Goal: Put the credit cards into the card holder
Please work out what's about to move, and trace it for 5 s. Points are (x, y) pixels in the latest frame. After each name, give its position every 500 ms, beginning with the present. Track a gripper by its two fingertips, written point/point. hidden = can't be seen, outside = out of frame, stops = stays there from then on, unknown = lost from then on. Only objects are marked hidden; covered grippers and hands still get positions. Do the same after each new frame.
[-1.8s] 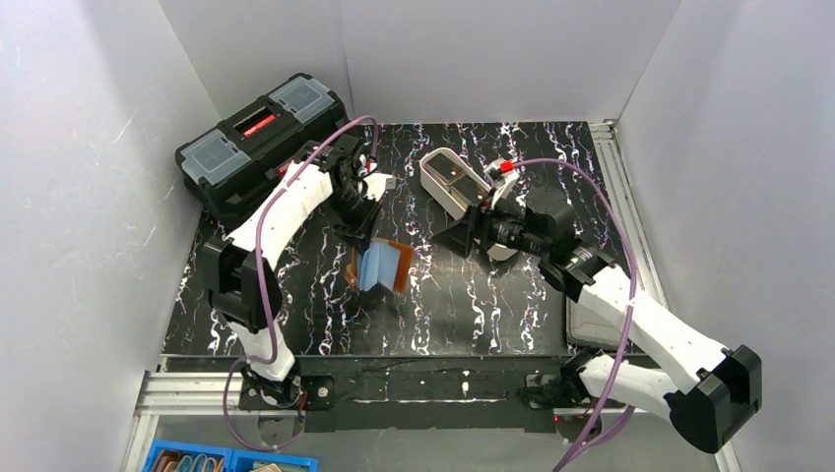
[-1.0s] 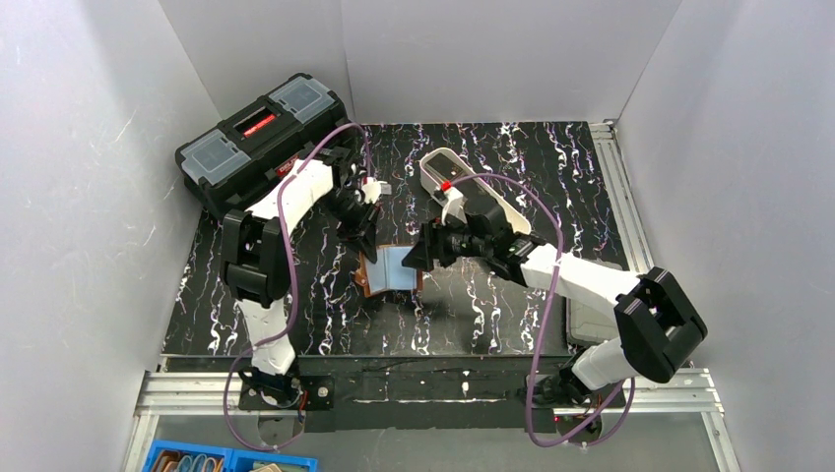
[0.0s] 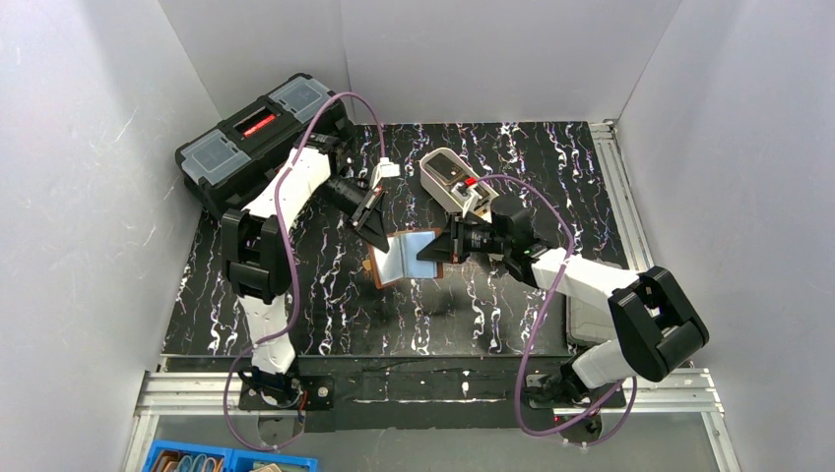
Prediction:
robot's left gripper: (389, 251)/(389, 251) (390, 249)/(390, 250) (385, 249)/(387, 252) (384, 247)/(388, 251) (387, 245)/(390, 251) (382, 251)/(385, 257) (381, 252)/(384, 257) (379, 239)/(383, 244) (401, 231)/(404, 238) (406, 236)/(409, 242) (410, 244)/(411, 246)

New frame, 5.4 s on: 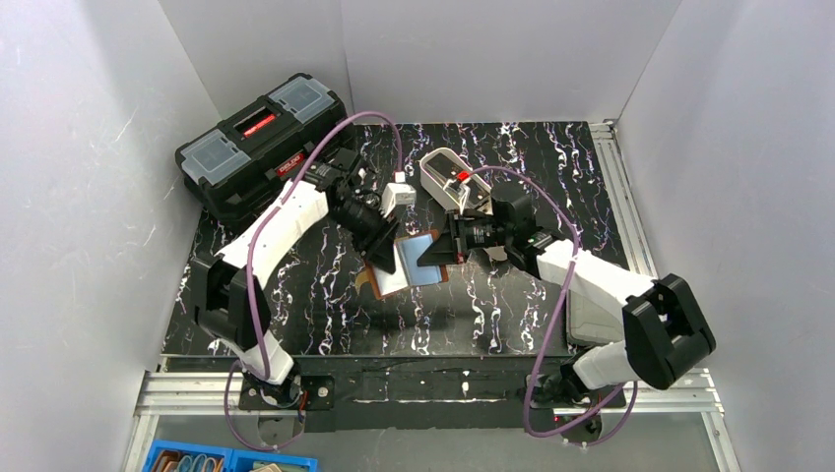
brown card holder with blue sleeves: (406, 263) (399, 260) (392, 257) (385, 257) (382, 258) (381, 259) (380, 261) stops
robot's left gripper: (392, 263)/(395, 270) (378, 268)/(379, 271) (381, 268)/(382, 270) (376, 256)/(376, 256) (367, 255)/(367, 255) (367, 255)/(367, 255) (365, 259)/(365, 259) stops
robot's right gripper: (417, 262)/(418, 261) (414, 269)/(414, 269) (408, 267)/(408, 267) (407, 264)/(414, 261) (452, 206)/(469, 213) (471, 186)/(496, 203) (468, 189)/(490, 209) (467, 188)/(487, 207) (468, 189)/(487, 209) (472, 193)/(487, 210) (473, 194)/(489, 213)

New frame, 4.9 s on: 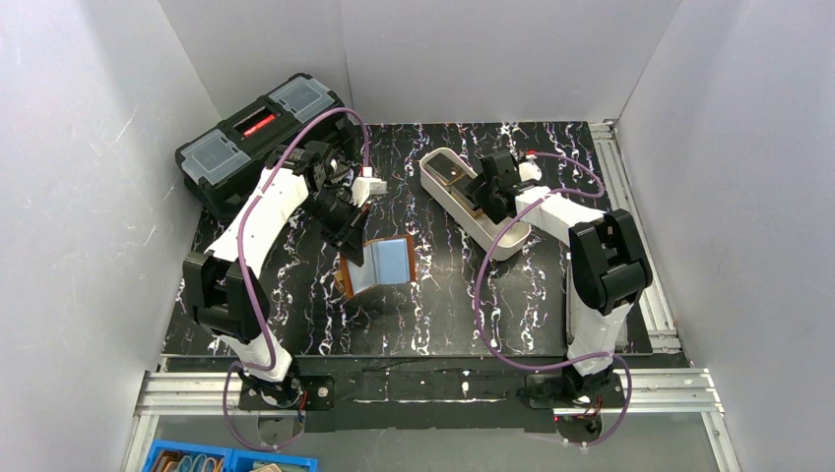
brown card holder with blue sleeves: (377, 265) (377, 267) (376, 268) (376, 269) (376, 269) (375, 273) (372, 287) stops
robot's left gripper: (362, 264)/(362, 264) (361, 266)/(361, 266) (361, 267)/(361, 267) (361, 267)/(361, 267) (361, 267)/(361, 267) (362, 274)/(362, 274) (349, 280)/(357, 285) (340, 258)/(361, 276) (359, 199)/(379, 218) (409, 163)/(428, 186) (403, 168)/(425, 188)
robot's right gripper: (470, 190)/(487, 211) (465, 189)/(479, 210) (479, 197)/(485, 210) (485, 203)/(486, 204) (463, 158)/(476, 172) (453, 166)/(469, 180) (462, 177)/(478, 191) (469, 193)/(486, 208) (478, 199)/(495, 215) (475, 190)/(489, 207) (463, 205)/(480, 216)

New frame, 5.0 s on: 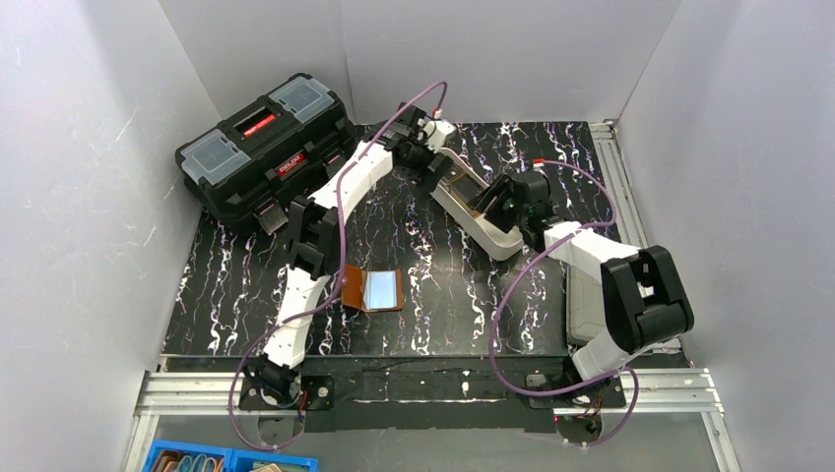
white oblong tray: (476, 203) (471, 207) (467, 213) (467, 240) (446, 261) stops
black credit card: (467, 190) hidden hidden hidden hidden (433, 249) stops
black credit card: (449, 169) (447, 170) (447, 173) (442, 198) (409, 224) (405, 228) stops
robot's left gripper: (410, 167)/(432, 188) (366, 161)/(394, 176) (345, 178)/(374, 192) (341, 185)/(371, 200) (342, 190)/(371, 204) (354, 193)/(381, 206) (383, 192)/(405, 215) (392, 200)/(412, 225) (401, 205)/(420, 231) (387, 211)/(407, 236) (387, 211)/(406, 235)
robot's right gripper: (469, 201)/(484, 214) (454, 204)/(472, 210) (448, 216)/(448, 216) (447, 247)/(447, 247) (431, 278)/(432, 277) (435, 257)/(453, 251) (435, 268)/(453, 272) (436, 260)/(452, 269) (430, 251)/(443, 261) (440, 250)/(454, 260) (434, 246)/(448, 255)

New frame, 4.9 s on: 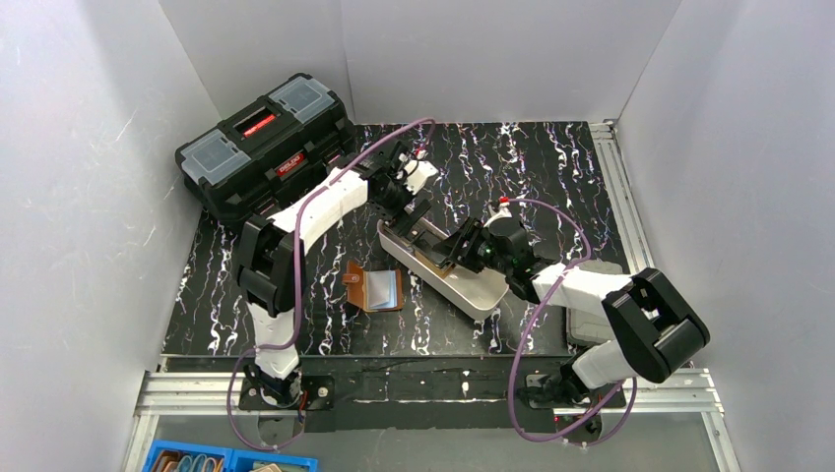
robot's left gripper: (384, 209)/(404, 233) (378, 201)/(399, 225) (377, 201)/(398, 225) (373, 201)/(395, 226) (373, 203)/(394, 227) (370, 202)/(391, 226) (369, 203)/(390, 227) (378, 200)/(396, 227) (398, 191)/(404, 220) (406, 212)/(405, 230) (411, 224)/(410, 231)
robot's right gripper: (434, 246)/(448, 255) (434, 242)/(449, 249) (433, 245)/(449, 253) (430, 245)/(447, 252) (426, 238)/(441, 243) (414, 232)/(427, 237) (425, 238)/(425, 238) (438, 236)/(438, 236) stops

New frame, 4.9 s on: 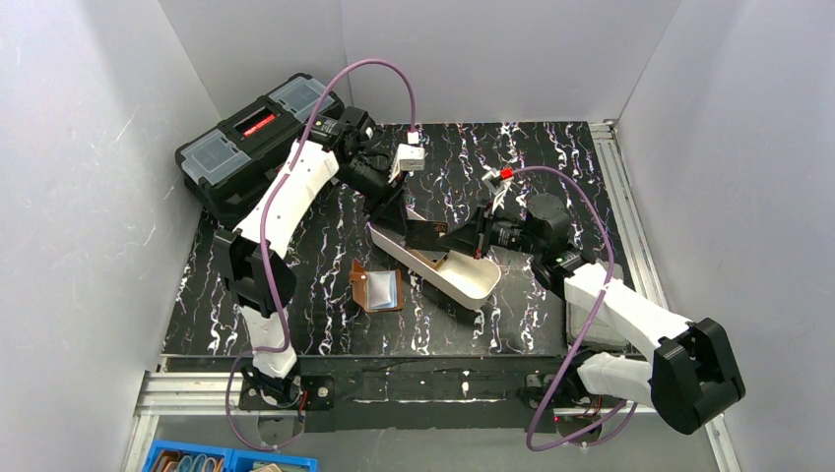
black credit card: (427, 235) (424, 240) (427, 239) (429, 238) (428, 235) (418, 232) (411, 228) stops
robot's left gripper: (409, 223)/(408, 232) (411, 225)/(410, 229) (408, 228)/(408, 228) (413, 227)/(413, 227) (417, 224)/(417, 224) (399, 217)/(399, 217) (395, 216)/(395, 216) (391, 225)/(391, 225) stops
robot's right gripper: (437, 240)/(437, 240) (434, 244)/(434, 244) (433, 244)/(433, 244) (436, 245)/(436, 244) (445, 239)/(446, 239) (447, 250)/(448, 250) (441, 256)/(441, 256) (434, 252)/(434, 252) (435, 238)/(435, 238) (437, 239)/(443, 245) (452, 235)/(464, 242)

